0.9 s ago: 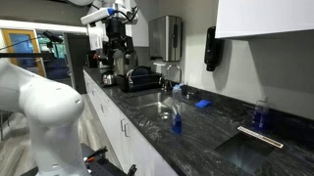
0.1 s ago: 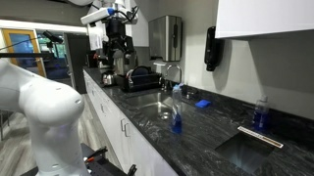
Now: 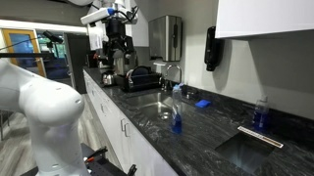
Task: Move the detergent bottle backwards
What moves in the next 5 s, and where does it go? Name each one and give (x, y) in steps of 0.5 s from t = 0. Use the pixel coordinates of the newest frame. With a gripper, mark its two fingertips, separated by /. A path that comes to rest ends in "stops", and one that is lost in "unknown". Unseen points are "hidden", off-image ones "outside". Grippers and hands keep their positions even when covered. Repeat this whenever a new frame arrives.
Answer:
black two-finger gripper: (110, 66)/(127, 63) (120, 74)/(139, 70) (133, 80)/(156, 78) (135, 84)/(159, 82) (143, 86)/(166, 86) (153, 89)/(174, 89) (162, 91)/(183, 92) (167, 95)/(183, 96) (171, 100)/(183, 100) stops

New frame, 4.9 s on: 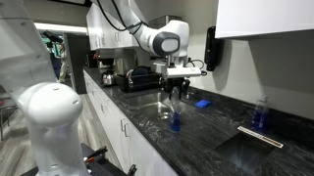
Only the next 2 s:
clear detergent bottle with blue liquid: (175, 108) (186, 108) (197, 108) (209, 108) (213, 108)
black two-finger gripper: (170, 99)/(180, 99) (180, 99)/(191, 99) (192, 99)/(202, 99) (204, 98)/(214, 98) (209, 98)/(219, 99)

